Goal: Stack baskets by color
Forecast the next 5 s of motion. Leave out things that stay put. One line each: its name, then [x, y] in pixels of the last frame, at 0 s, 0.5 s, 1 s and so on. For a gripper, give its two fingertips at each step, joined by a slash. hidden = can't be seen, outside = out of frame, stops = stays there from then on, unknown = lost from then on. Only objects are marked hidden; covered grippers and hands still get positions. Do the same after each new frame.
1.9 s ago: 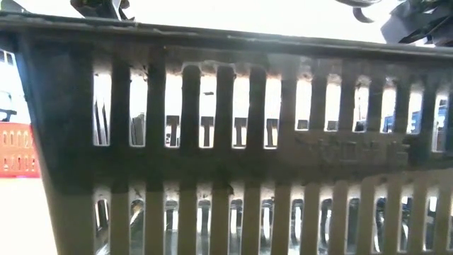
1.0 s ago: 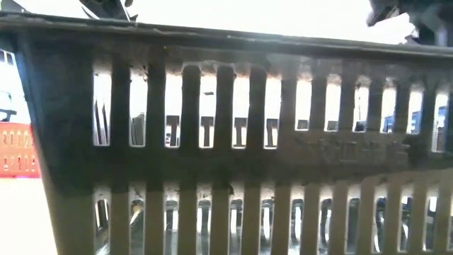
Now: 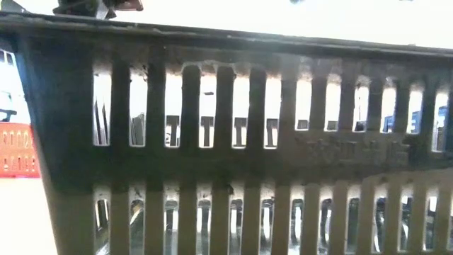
red slotted basket: [25, 150] [25, 150] [25, 150] [25, 150] [25, 150] [25, 150] [25, 150] [29, 123] [57, 97] [89, 94] [101, 108]
robot's left gripper: [114, 65]/[105, 57] [98, 68]/[88, 61] [97, 81]/[89, 78] [75, 111]/[66, 111] [67, 122]/[58, 121] [70, 139]/[60, 139] [61, 140]/[60, 140] [54, 114]/[54, 114] [89, 71]/[89, 71] [114, 73]/[114, 73] [117, 96]/[117, 96]
robot's right gripper: outside outside [263, 24]/[262, 31] [264, 26]/[263, 32] [268, 31]/[267, 37] [270, 33]/[269, 39] [271, 34]/[270, 40] stops

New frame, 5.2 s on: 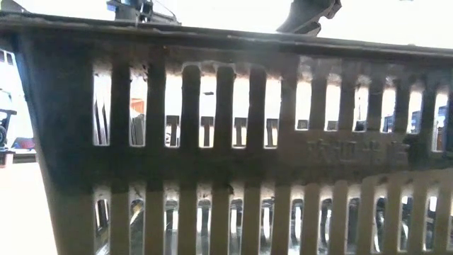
black slotted basket: [244, 145] [244, 145] [244, 145] [244, 145] [244, 145] [244, 145] [244, 145] [244, 145] [246, 134] [249, 106] [238, 145]
red slotted basket: [103, 115] [105, 138] [105, 143] [105, 146] stops
robot's left gripper: [118, 102]/[118, 102] [118, 116]/[118, 116] [123, 124]/[122, 123] [126, 125]/[122, 122] [142, 110]/[139, 108] [141, 86]/[139, 83] [134, 79]/[132, 76] stops
robot's right gripper: [274, 39]/[273, 45] [281, 36]/[279, 42] [284, 33]/[282, 39] [284, 33]/[282, 39] [275, 22]/[273, 29] [272, 17]/[270, 24] [281, 16]/[275, 27] [305, 59]/[295, 72] [313, 95]/[302, 107] [327, 142]/[316, 150] [325, 141]/[316, 150]

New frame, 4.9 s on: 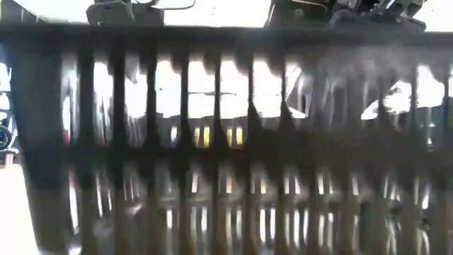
black slotted basket: [237, 145] [241, 142] [274, 54] [325, 38] [370, 63] [404, 41] [436, 46] [446, 76] [450, 108] [452, 137] [452, 147]
robot's right gripper: [324, 141]/[314, 150] [330, 149]/[329, 150] [306, 84]/[306, 84] [334, 50]/[334, 50] [374, 56]/[374, 56] [429, 49]/[429, 49] outside outside outside outside outside

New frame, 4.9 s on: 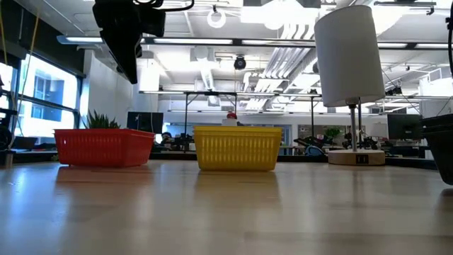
robot's left gripper: [134, 78]/[134, 75] [137, 78]/[136, 75] [137, 77]/[135, 74] [128, 71]/[124, 68] [107, 75]/[102, 71] [118, 76]/[113, 72] [121, 74]/[116, 70] [121, 74]/[116, 71] [121, 74]/[116, 71] [121, 74]/[116, 71] [118, 76]/[112, 73]
robot's right gripper: outside outside outside/[451, 68] [365, 36]/[364, 46] [310, 36]/[311, 44] [272, 36]/[273, 41] [252, 71]/[253, 72] [247, 118]/[249, 116] [249, 140]/[251, 137] [253, 147]/[254, 146] [254, 139]/[254, 139]

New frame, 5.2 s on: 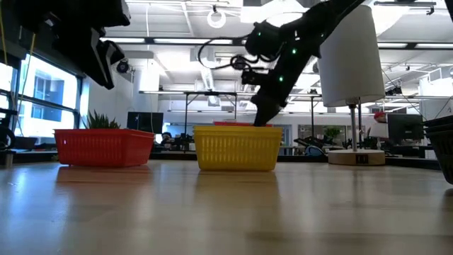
red slotted basket: [105, 147] [105, 147] [105, 147] [105, 147] [105, 147] [105, 147] [105, 147] [105, 147] [110, 147] [118, 148] [127, 148]
red slotted basket: [243, 136] [226, 99] [200, 63] [188, 14] [172, 40] [151, 62] [123, 80] [115, 93] [120, 103] [128, 111] [136, 114]
robot's left gripper: [111, 81]/[106, 78] [110, 85]/[105, 84] [100, 87]/[96, 84] [86, 66]/[82, 62] [102, 42]/[99, 39] [111, 13]/[108, 9] stops
robot's right gripper: [254, 130]/[254, 130] [240, 96]/[240, 96] [217, 62]/[217, 62] [198, 9]/[198, 9] [181, 11]/[181, 11] [162, 61]/[162, 61] [131, 78]/[131, 78] [127, 93]/[127, 93] [128, 95]/[128, 95] [140, 110]/[140, 110] [150, 107]/[150, 107]

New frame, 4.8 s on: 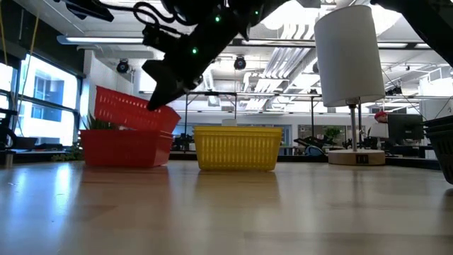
red slotted basket: [137, 113] [135, 120] [131, 144] stops
robot's left gripper: [112, 12]/[109, 8] [112, 12]/[109, 8] [112, 12]/[109, 8] [105, 23]/[102, 19] [98, 31]/[94, 27] [91, 57]/[87, 55] [89, 60]/[85, 56] [89, 72]/[85, 70] [83, 82]/[76, 80] stops
robot's right gripper: [150, 109]/[150, 109] [152, 113]/[152, 113] [151, 114]/[154, 112] [161, 105]/[165, 102] [196, 99]/[198, 96] [252, 106]/[251, 103] [262, 87]/[261, 82] [265, 84]/[264, 80] [250, 83]/[248, 86] [244, 110]/[243, 112] [240, 146]/[240, 146]

